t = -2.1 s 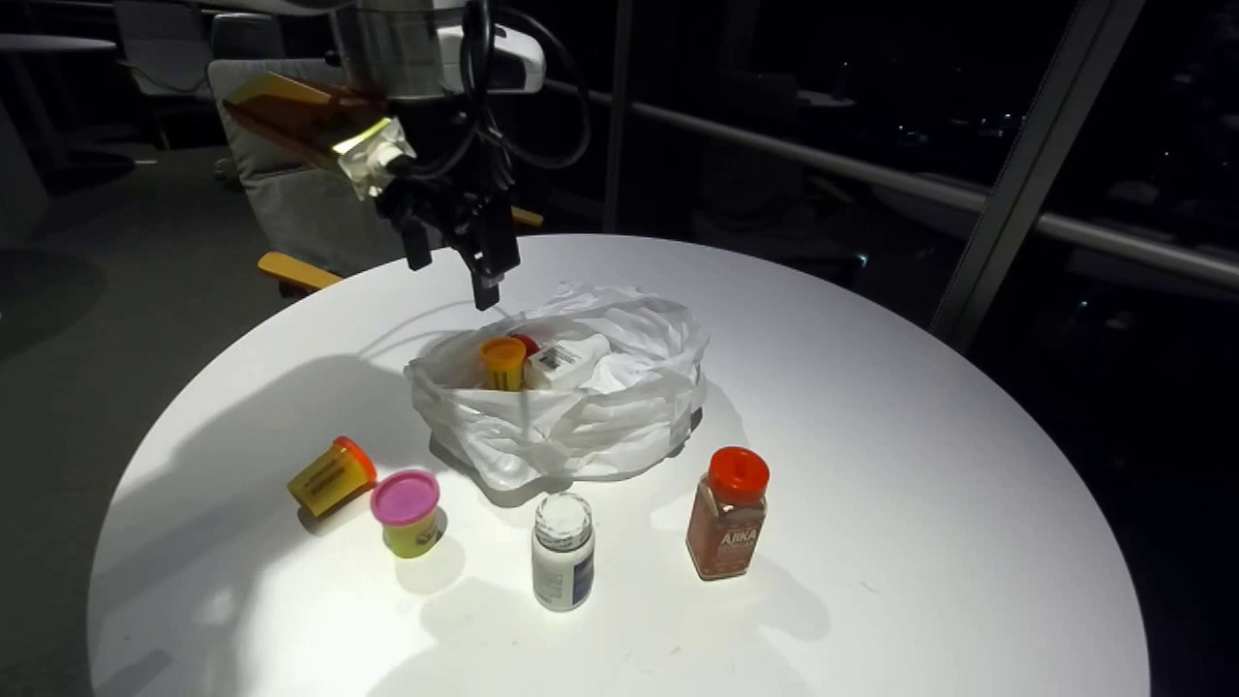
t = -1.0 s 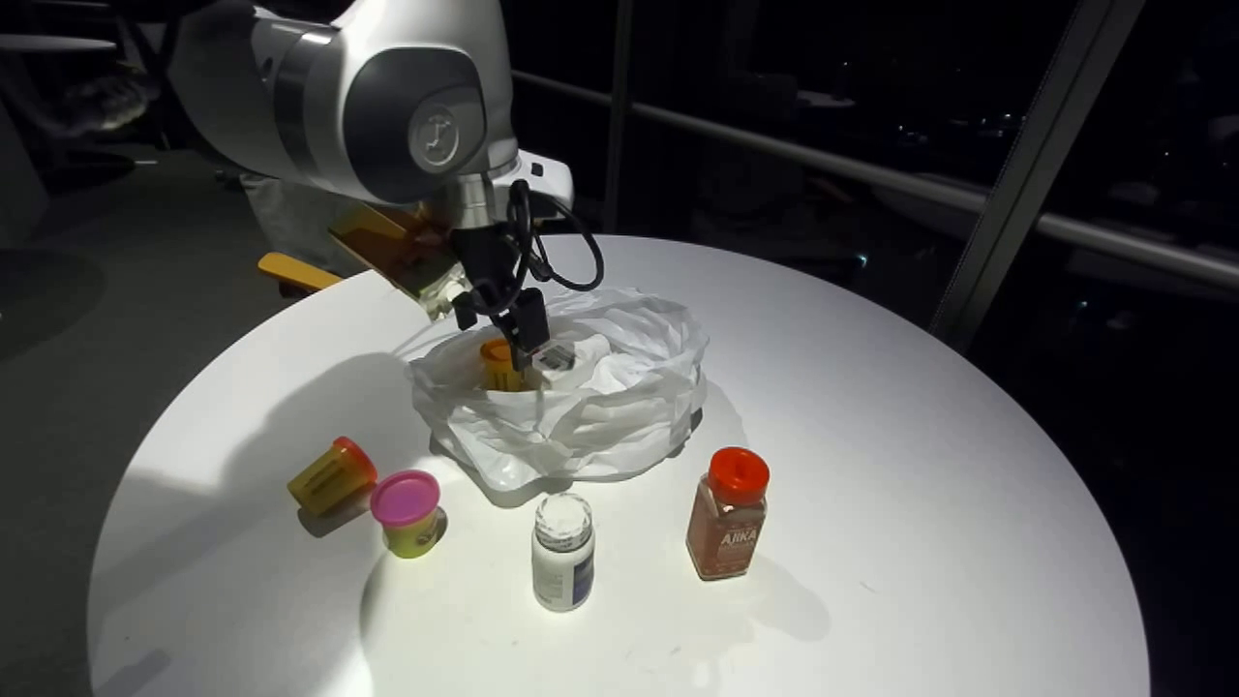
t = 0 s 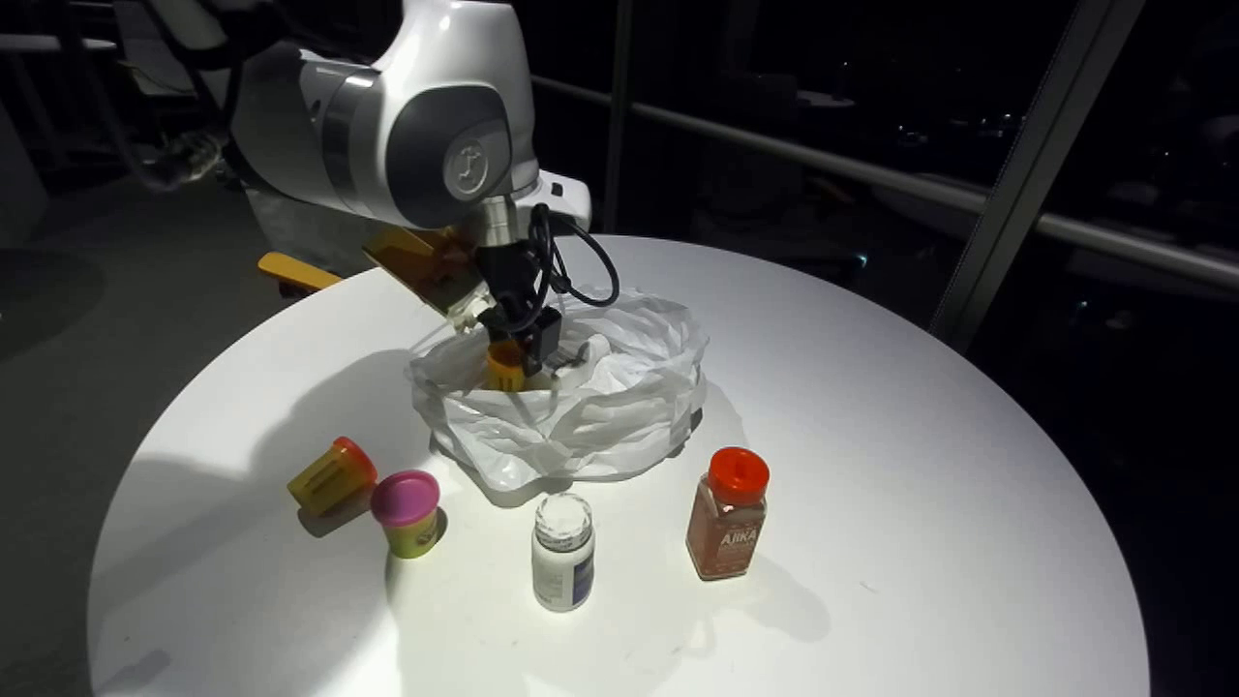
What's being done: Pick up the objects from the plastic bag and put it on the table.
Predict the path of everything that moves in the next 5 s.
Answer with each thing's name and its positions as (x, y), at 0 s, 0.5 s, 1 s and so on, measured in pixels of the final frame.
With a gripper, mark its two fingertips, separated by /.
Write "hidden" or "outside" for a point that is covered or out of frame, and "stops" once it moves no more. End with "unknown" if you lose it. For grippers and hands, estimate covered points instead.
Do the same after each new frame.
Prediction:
yellow tub with orange lid: (507, 368) (509, 364) (444, 326) (404, 342) (373, 379) (343, 416) stops
gripper: (532, 371)/(500, 348) (534, 365)/(507, 345) (496, 314)/(467, 298) (336, 318)/(301, 309) (357, 361)/(318, 356) (368, 388)/(324, 380) (407, 292)/(341, 275) (519, 283)/(454, 258) (573, 350)/(512, 322) (603, 362)/(546, 338) (633, 357)/(580, 331)

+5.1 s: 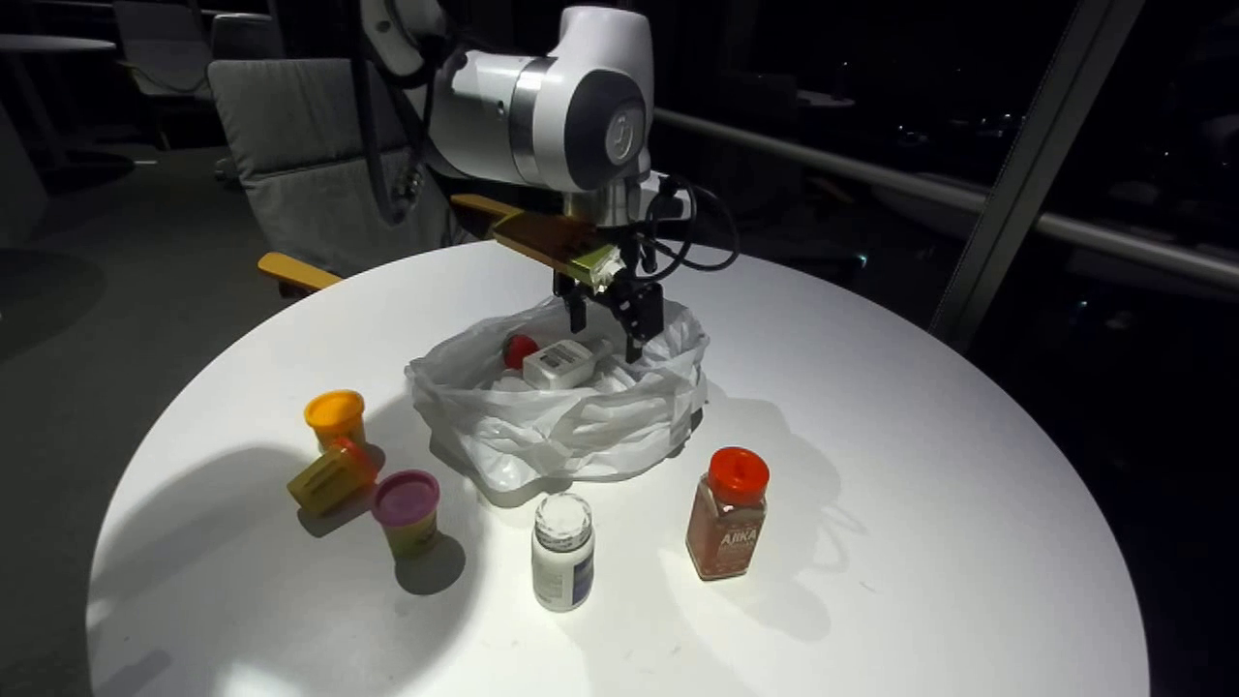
flat white bottle with barcode: (565, 362) (565, 365) (568, 369) (569, 362) (510, 363) (420, 369) (331, 376) (338, 387) stops
gripper: (633, 360)/(581, 333) (626, 367)/(579, 339) (612, 366)/(592, 355) (614, 363)/(595, 351) (575, 323)/(554, 312) (429, 289)/(406, 279) (391, 369)/(370, 358) (401, 362)/(371, 346) (480, 302)/(427, 277) (564, 325)/(512, 298) (590, 361)/(539, 332)

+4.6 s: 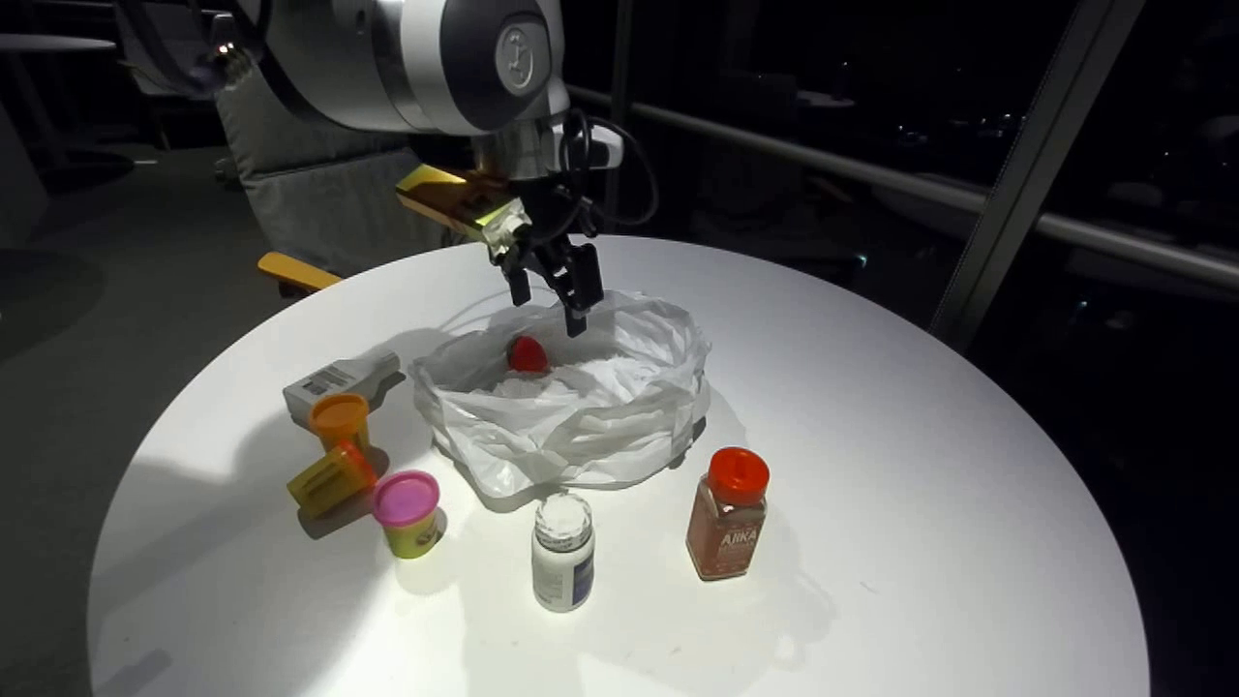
red toy strawberry: (527, 354) (527, 354) (527, 354) (527, 354) (527, 354) (527, 354) (527, 354) (527, 355) (532, 357) (532, 346) (509, 310)
gripper: (576, 332)/(524, 305) (590, 366)/(539, 337) (596, 371)/(545, 341) (564, 354)/(514, 316) (563, 355)/(514, 317) (546, 365)/(497, 328) (568, 365)/(520, 328) (558, 378)/(511, 343) (547, 382)/(510, 354) (557, 375)/(532, 355) (526, 327)/(500, 309)

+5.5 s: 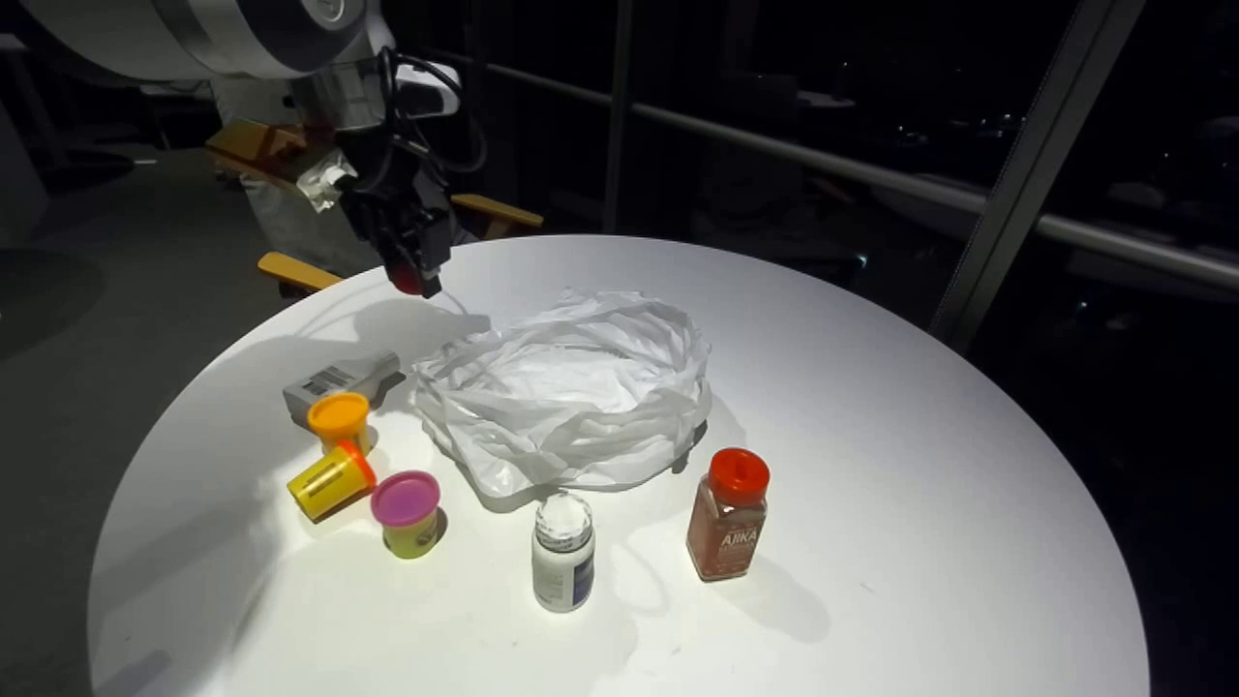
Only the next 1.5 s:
red toy strawberry: (407, 275) (437, 328) stops
gripper: (433, 291)/(402, 278) (457, 345)/(426, 331) (459, 349)/(425, 334) (463, 289)/(405, 272)

